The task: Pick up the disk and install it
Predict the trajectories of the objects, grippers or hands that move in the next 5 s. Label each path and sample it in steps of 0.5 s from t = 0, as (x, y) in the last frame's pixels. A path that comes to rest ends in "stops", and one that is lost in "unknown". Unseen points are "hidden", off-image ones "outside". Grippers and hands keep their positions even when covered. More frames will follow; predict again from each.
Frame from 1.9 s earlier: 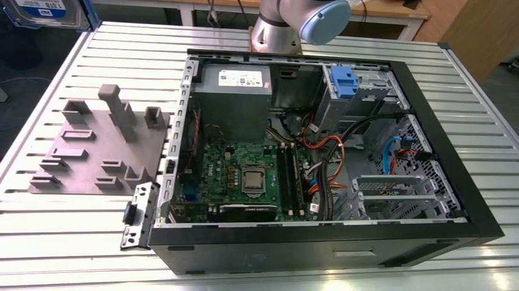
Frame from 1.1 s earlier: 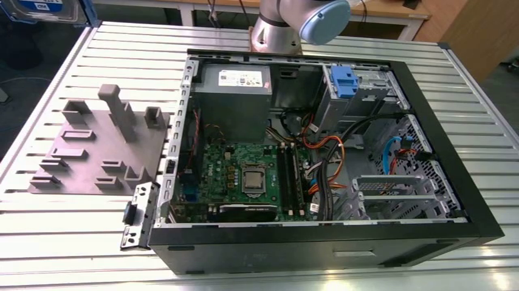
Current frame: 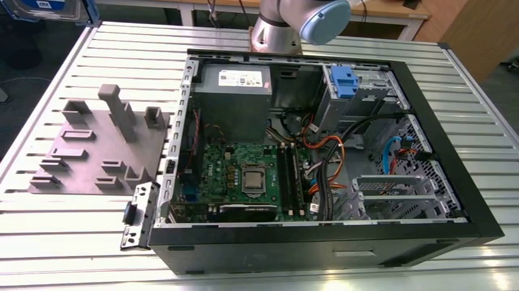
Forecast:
hard drive in blue caddy: (49, 11) (48, 12) (47, 13) (46, 14) (46, 15) (50, 16) (55, 17) (60, 17) (62, 17) (65, 17) (67, 17)

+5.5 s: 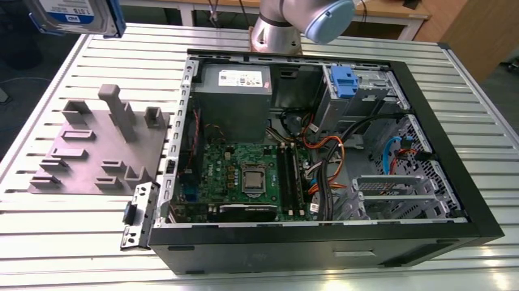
hard drive in blue caddy: (75, 17) (90, 18) (108, 18) (127, 19) (134, 21) (141, 23) (148, 26) (158, 27) (170, 28) (175, 28) (175, 28)

